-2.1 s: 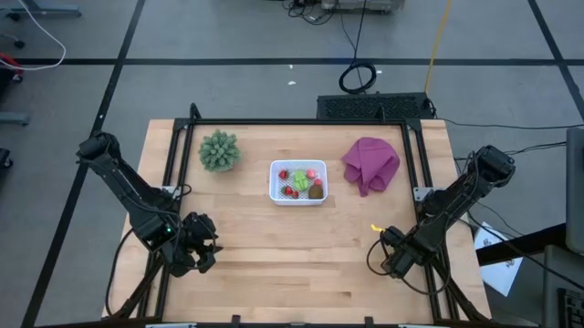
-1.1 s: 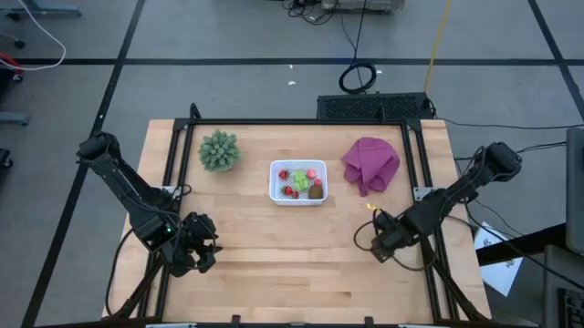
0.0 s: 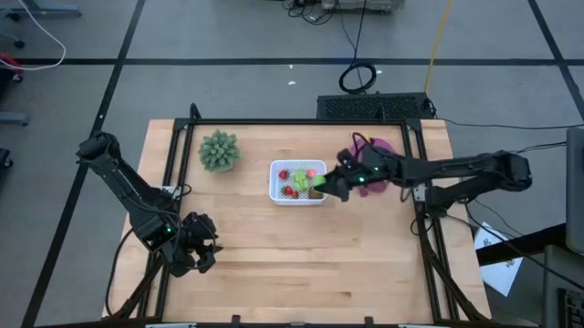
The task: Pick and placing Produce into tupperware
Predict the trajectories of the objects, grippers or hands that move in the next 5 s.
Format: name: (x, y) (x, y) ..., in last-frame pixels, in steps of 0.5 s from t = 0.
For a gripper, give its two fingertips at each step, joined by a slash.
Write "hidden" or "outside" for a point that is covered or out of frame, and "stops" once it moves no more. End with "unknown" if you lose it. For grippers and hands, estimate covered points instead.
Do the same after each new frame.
light green produce piece: (319, 181) (297, 172) (302, 173) (305, 176) (305, 178) (304, 180) (303, 181) (303, 181) (304, 181) (305, 181) hidden
robot's right gripper: (315, 187)/(316, 181) (293, 179)/(297, 170) (298, 179)/(304, 170) (306, 183)/(312, 175) (306, 185)/(312, 177) (303, 188)/(309, 180) (301, 187)/(307, 179) (301, 184)/(308, 176) stops

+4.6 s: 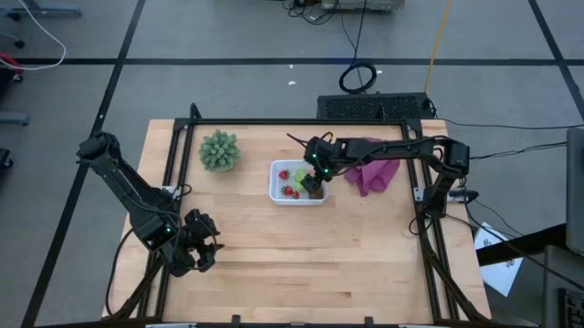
light green produce piece: (305, 181) hidden hidden hidden hidden (307, 194) stops
robot's left gripper: (220, 235)/(224, 246) (222, 232)/(226, 244) (224, 228)/(228, 239) (220, 220)/(222, 232) (205, 201)/(205, 215) (215, 197)/(219, 209) (219, 179)/(225, 190) (225, 166)/(229, 177) (234, 175)/(235, 182) stops
robot's right gripper: (304, 186)/(312, 178) (300, 185)/(310, 176) (292, 194)/(297, 186) (311, 222)/(306, 209) (377, 252)/(359, 233) (381, 243)/(364, 226) (385, 220)/(367, 205) (388, 216)/(370, 202) (385, 218)/(368, 204) (393, 224)/(374, 211) (375, 214)/(361, 198)

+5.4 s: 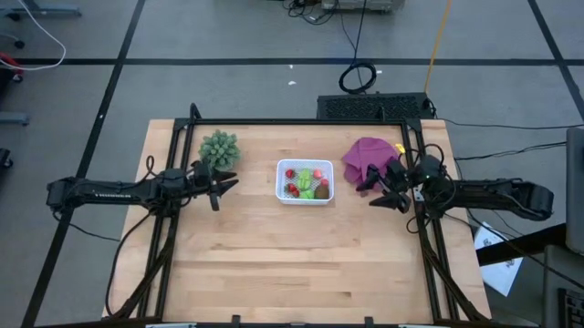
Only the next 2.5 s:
robot's right gripper: (370, 205)/(358, 192) (370, 209)/(360, 193) (379, 220)/(368, 202) stops

